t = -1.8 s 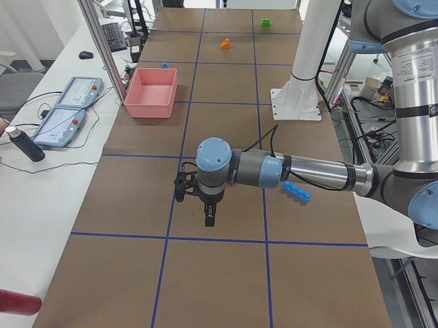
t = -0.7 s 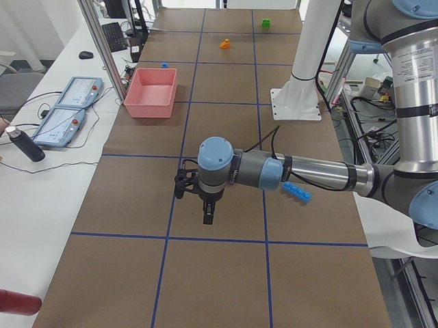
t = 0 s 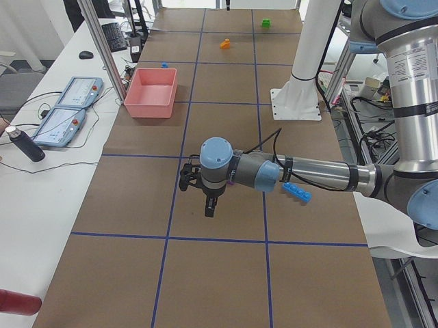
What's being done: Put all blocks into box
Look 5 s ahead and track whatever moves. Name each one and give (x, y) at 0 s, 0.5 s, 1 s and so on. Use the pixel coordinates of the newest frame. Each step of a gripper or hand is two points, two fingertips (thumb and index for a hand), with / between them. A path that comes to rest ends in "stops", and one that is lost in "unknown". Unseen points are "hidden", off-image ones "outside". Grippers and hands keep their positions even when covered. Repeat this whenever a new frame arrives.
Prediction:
green block: (266, 23) (266, 23) (266, 23) (266, 23) (266, 23) (266, 23) (266, 23) (265, 23) (264, 24) (253, 23) (235, 22)
human hand on the left: outside (18, 16)/(21, 21) (18, 24)/(21, 29) (18, 33)/(20, 38) (18, 42)/(20, 47) (40, 47)/(43, 51) (67, 52)/(72, 52) (86, 55)/(92, 53) stops
human hand on the right: outside outside outside outside (108, 24)/(115, 22) (101, 26)/(107, 24) (91, 29)/(97, 27) (84, 31)/(90, 29) stops
robot's left gripper: (210, 212)/(215, 190) (209, 205)/(214, 183) (207, 202)/(213, 180) (207, 200)/(213, 179) (207, 196)/(213, 175) (207, 194)/(214, 173) (207, 194)/(214, 173) (207, 194)/(213, 173) (208, 194)/(214, 174) (214, 182)/(222, 163) (231, 174)/(241, 159)
robot's right gripper: (230, 10)/(230, 6) (247, 15)/(246, 10) (258, 18)/(258, 13) (261, 19)/(262, 14) (264, 21)/(265, 16) (265, 22)/(266, 17) (267, 23)/(267, 18) (267, 24)/(268, 20) (268, 24)/(267, 22) (258, 23)/(258, 22) (237, 22)/(237, 21)

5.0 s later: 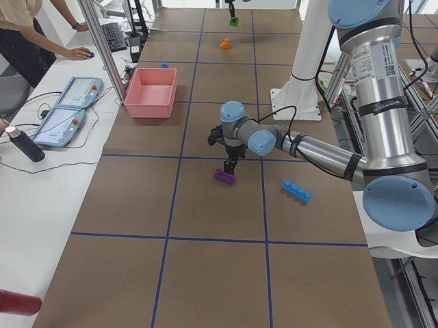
green block: (234, 22) (203, 27) (185, 38) (175, 52) (164, 66) (160, 78) (161, 89) (161, 92) stops
long blue block: (296, 191) (296, 191) (296, 191) (296, 191) (296, 191) (296, 191) (296, 191) (285, 182) (271, 172) (257, 160) (222, 129)
robot's left gripper: (233, 174)/(243, 159) (253, 184)/(264, 170) (268, 189)/(279, 175) (277, 189)/(287, 175) (281, 194)/(292, 180) (288, 194)/(298, 180) (292, 196)/(300, 184) (294, 195)/(299, 188) (292, 189)/(295, 184) (256, 163)/(259, 158) (216, 123)/(218, 117)
robot's right gripper: (234, 22)/(234, 21) (203, 26)/(204, 24) (178, 39)/(180, 37) (161, 58)/(164, 56) (159, 71)/(162, 69) (161, 75)/(164, 73) (157, 73)/(163, 68) (156, 61)/(164, 57) (165, 51)/(171, 48) (177, 46)/(182, 43) (192, 42)/(195, 38)

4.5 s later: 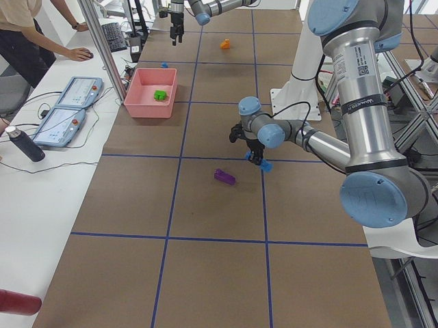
long blue block: (258, 161) (223, 130) (189, 99) (156, 72) (151, 89) (149, 103) stops
orange block: (225, 44) (225, 44) (225, 44) (225, 44) (225, 44) (225, 44) (225, 44) (225, 44) (224, 44) (209, 47) (185, 52)
human hand on the left: (87, 53)/(94, 55) (87, 53)/(94, 55) (87, 53)/(94, 55) (87, 53)/(94, 55) (65, 53)/(69, 55) (50, 50)/(52, 54) (62, 40)/(64, 46) (57, 39)/(60, 46) (42, 42)/(44, 48) (33, 49)/(34, 55) (28, 58)/(29, 64)
human hand on the right: (84, 31)/(90, 29) (84, 31)/(90, 29) (84, 31)/(90, 29) (84, 31)/(90, 29) (84, 30)/(90, 28) (79, 26)/(85, 26) (63, 14)/(67, 16) (63, 20)/(67, 23) (66, 24)/(71, 28) outside outside
robot's left gripper: (258, 165)/(261, 159) (217, 124)/(219, 119) (184, 89)/(185, 84) (157, 75)/(157, 70) (146, 77)/(147, 72) (145, 79)/(147, 67) (146, 80)/(147, 67) (148, 80)/(150, 67) (149, 80)/(150, 67) (152, 88)/(154, 75) (165, 120)/(172, 108)
robot's right gripper: (176, 46)/(181, 43) (191, 42)/(195, 39) (202, 38)/(203, 34) (211, 39)/(210, 34) (217, 43)/(216, 38) (220, 47)/(219, 42) (224, 49)/(223, 43) (229, 48)/(227, 42) (230, 46)/(229, 44) (220, 41)/(220, 39) (190, 43)/(190, 41)

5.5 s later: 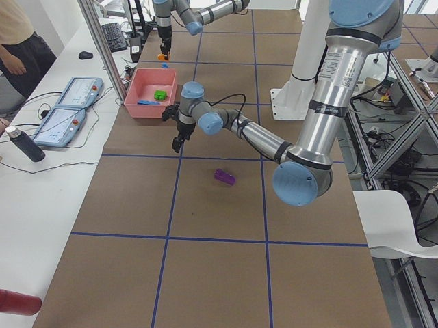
orange block: (163, 56) (162, 67) (161, 78) (160, 87) stops
purple block: (224, 177) (224, 177) (224, 177) (225, 177) (225, 173) (221, 164) (200, 132) (172, 91) hidden hidden hidden
robot's left gripper: (177, 151)/(187, 140) (193, 171)/(204, 159) (208, 179)/(218, 166) (217, 181)/(228, 168) (219, 182)/(226, 173) (221, 172)/(225, 168) (200, 130)/(203, 125) (170, 95)/(171, 90) (149, 90)/(150, 86) (145, 90)/(147, 85) (145, 85)/(149, 73)
robot's right gripper: (168, 60)/(170, 57) (161, 73)/(163, 71) (160, 78)/(164, 73) (158, 75)/(164, 69) (159, 73)/(164, 67) (159, 69)/(165, 63) (166, 54)/(170, 49) (164, 54)/(167, 47) (161, 59)/(164, 51) (162, 64)/(165, 56) (164, 69)/(167, 61)

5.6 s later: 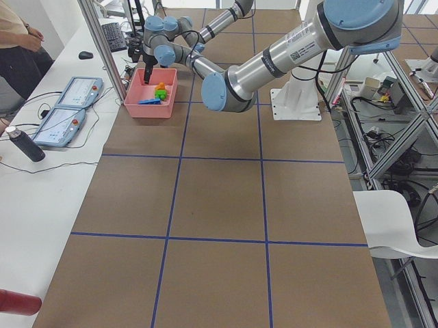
robot's left gripper: (147, 84)/(151, 72) (147, 82)/(151, 69) (147, 95)/(153, 83) (147, 126)/(158, 113) (150, 160)/(163, 144) (163, 188)/(176, 168) (174, 196)/(184, 175) (180, 203)/(189, 182) (186, 214)/(193, 191) (192, 228)/(197, 204) (189, 226)/(195, 203)
robot's right gripper: (164, 70)/(167, 65) (162, 67)/(163, 64) (151, 58)/(153, 56) (157, 73)/(159, 71) (163, 77)/(167, 72) (173, 59)/(178, 53) (195, 36)/(196, 30) (205, 14)/(205, 8) (218, 4)/outside (221, 4)/outside (222, 4)/outside

